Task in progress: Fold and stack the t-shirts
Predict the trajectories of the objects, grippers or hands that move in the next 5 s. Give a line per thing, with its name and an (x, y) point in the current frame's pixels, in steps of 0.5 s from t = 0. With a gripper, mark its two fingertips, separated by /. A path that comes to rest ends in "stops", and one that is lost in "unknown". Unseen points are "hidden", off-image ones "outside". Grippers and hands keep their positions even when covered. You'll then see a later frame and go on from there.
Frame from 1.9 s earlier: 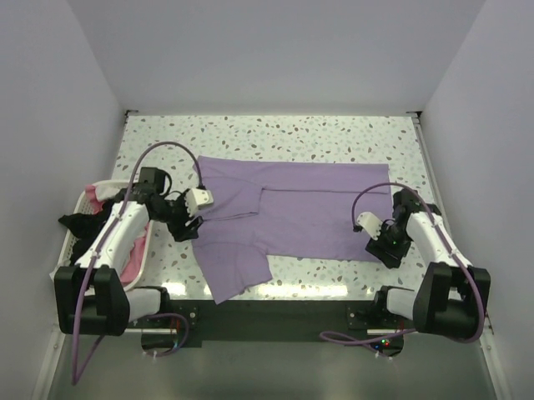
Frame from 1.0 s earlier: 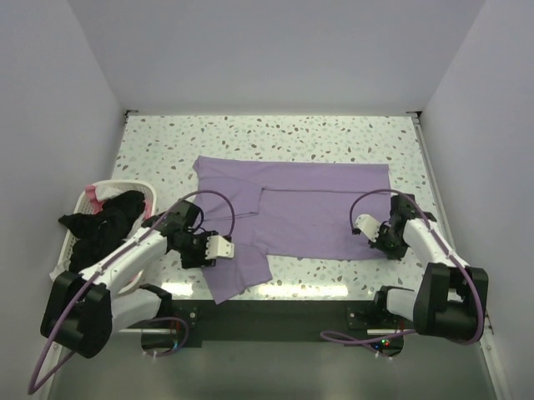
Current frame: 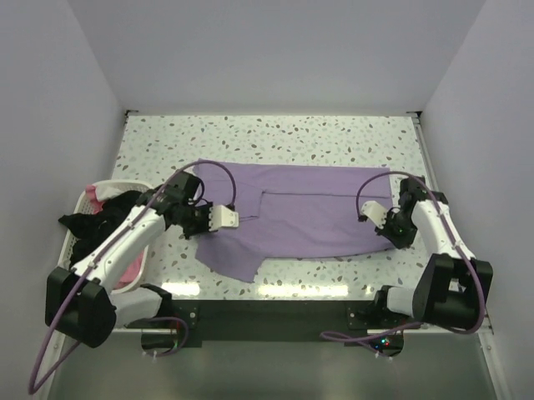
purple t-shirt: (288, 214) (290, 209) (292, 203) stops
robot's left gripper: (208, 232)/(208, 232) (211, 200)/(211, 200) (217, 186)/(217, 186) (217, 183)/(217, 183) (218, 182)/(218, 182) (204, 173)/(208, 181) (193, 198)/(202, 208) (196, 212)/(197, 213) (188, 205)/(194, 210) (255, 180)/(257, 192) (260, 188)/(262, 200)
robot's right gripper: (397, 247)/(397, 246) (397, 223)/(397, 223) (394, 222)/(394, 222) (394, 213)/(394, 213) (394, 212)/(394, 212) (396, 202)/(407, 191) (389, 229)/(402, 226) (395, 228)/(396, 228) (394, 228)/(404, 224) (395, 203)/(403, 197) (387, 208)/(392, 202)

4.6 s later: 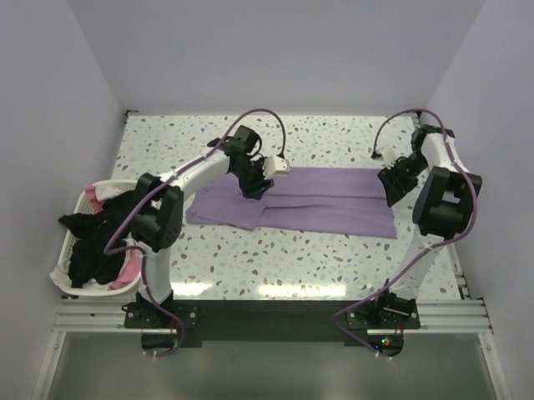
robot's left gripper: (258, 186)/(260, 198) (261, 188)/(263, 200) (262, 188)/(264, 201) (263, 185)/(265, 198) (263, 186)/(265, 198) (263, 185)/(265, 198) (271, 191)/(272, 206) (269, 193)/(269, 206) (268, 197)/(268, 209) (266, 203)/(266, 203) (264, 197)/(264, 197)
robot's right gripper: (389, 206)/(395, 200) (387, 211)/(392, 205) (386, 216)/(391, 210) (386, 212)/(392, 206) (387, 215)/(390, 212) (388, 215)/(390, 212) (389, 213)/(391, 210) (390, 212)/(390, 212) (390, 212)/(391, 212) (392, 209)/(392, 209) (395, 199)/(395, 199)

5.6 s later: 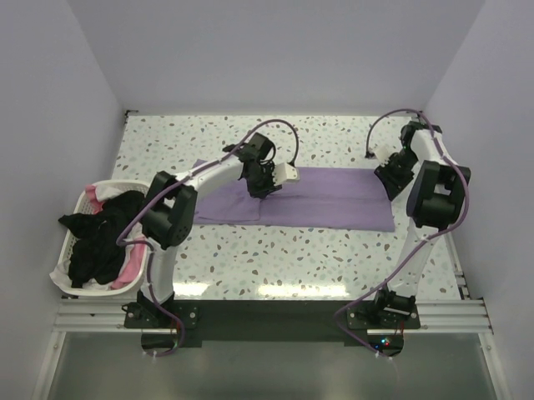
robot's left gripper: (263, 191)/(264, 197) (230, 175)/(236, 187) (198, 196)/(207, 203) (202, 197)/(210, 201) (203, 195)/(211, 199) (205, 195)/(211, 198) (205, 197)/(210, 199) (208, 196)/(208, 196) (209, 192)/(209, 192) (204, 184)/(210, 187) (217, 200)/(223, 205)
robot's right gripper: (390, 200)/(395, 195) (389, 210)/(395, 204) (381, 231)/(385, 228) (328, 189)/(335, 185) (267, 196)/(275, 194) (254, 206)/(264, 205) (256, 205)/(259, 205) (258, 204)/(259, 204) (266, 197)/(266, 196) (271, 190)/(280, 189) (333, 188)/(343, 183)

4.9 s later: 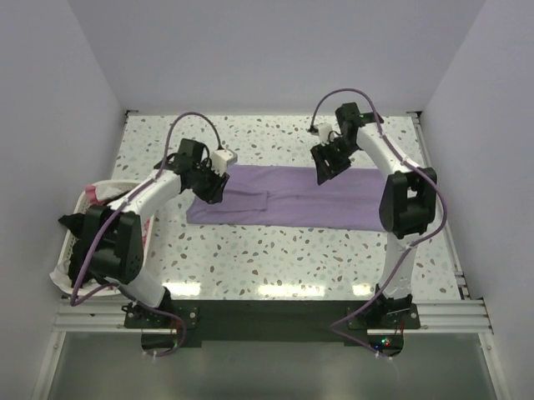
purple t-shirt: (292, 197) (295, 184) (298, 172) (297, 187) (286, 210) (287, 209) (287, 202) (284, 198) (277, 207) stops
robot's left gripper: (215, 194)/(221, 200) (218, 183)/(221, 185) (215, 127)/(227, 135) (214, 140)/(226, 148) (220, 156)/(229, 163) (244, 177)/(249, 180) (255, 157)/(262, 164) (211, 139)/(222, 147) (213, 199)/(218, 215) (239, 271)/(229, 287) (245, 280)/(235, 292)
robot's right gripper: (319, 183)/(328, 178) (352, 195)/(363, 188) (355, 221)/(360, 214) (335, 257)/(336, 251) (254, 267)/(252, 258) (310, 222)/(314, 215) (317, 239)/(321, 233) (296, 260)/(299, 255) (287, 262)/(288, 244) (323, 303)/(313, 285) (318, 296)/(311, 285)

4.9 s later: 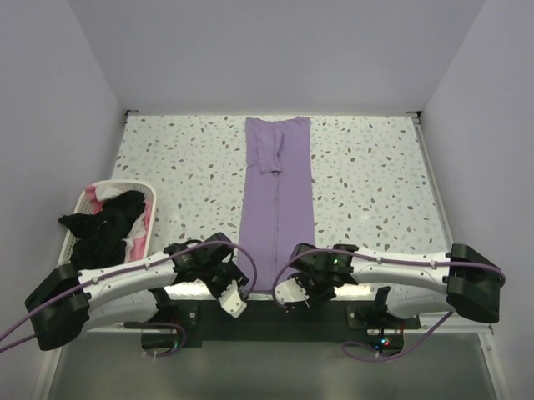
purple t-shirt: (277, 207) (277, 205) (278, 192) (278, 184) (277, 178) (277, 173) stops
robot's left gripper: (244, 281)/(233, 293) (242, 286)/(242, 286) (252, 244)/(252, 244) (251, 201)/(251, 201) (252, 175)/(252, 175) (251, 172)/(251, 172) (252, 168)/(252, 168) (243, 153)/(246, 160) (246, 175)/(252, 184) (248, 213)/(253, 214) (238, 191)/(241, 204)
robot's right gripper: (318, 298)/(309, 282) (311, 287)/(311, 287) (307, 256)/(307, 255) (307, 214)/(307, 213) (307, 185)/(307, 185) (304, 181)/(304, 181) (307, 178)/(308, 177) (307, 167)/(310, 156) (301, 193)/(304, 189) (307, 220)/(309, 219) (311, 209)/(316, 200)

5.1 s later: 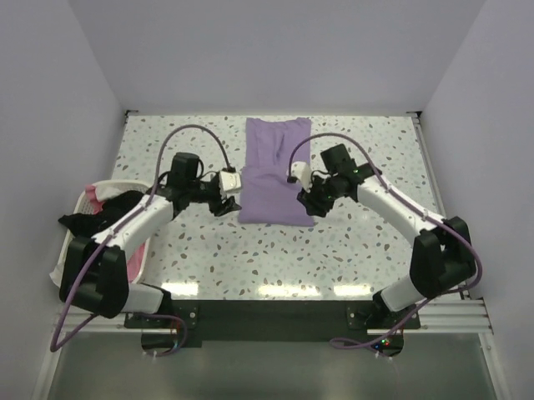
purple t-shirt: (277, 172) (277, 172) (277, 172) (277, 172) (278, 172) (282, 186) (285, 223) (281, 223) (278, 236) stops
robot's left gripper: (239, 193)/(242, 208) (239, 212)/(237, 227) (241, 213)/(239, 226) (243, 219)/(243, 221) (247, 208)/(247, 208) (246, 219)/(246, 219) (250, 211)/(250, 211) (245, 204)/(245, 204) (242, 218)/(243, 223) (269, 207)/(268, 217) (276, 217)/(274, 228)
robot's right gripper: (308, 213)/(312, 202) (312, 224)/(312, 215) (312, 230)/(312, 218) (309, 224)/(309, 222) (312, 210)/(312, 209) (323, 224)/(323, 223) (327, 217)/(327, 216) (316, 213)/(316, 213) (316, 236)/(317, 231) (300, 198)/(301, 197) (286, 215)/(288, 214)

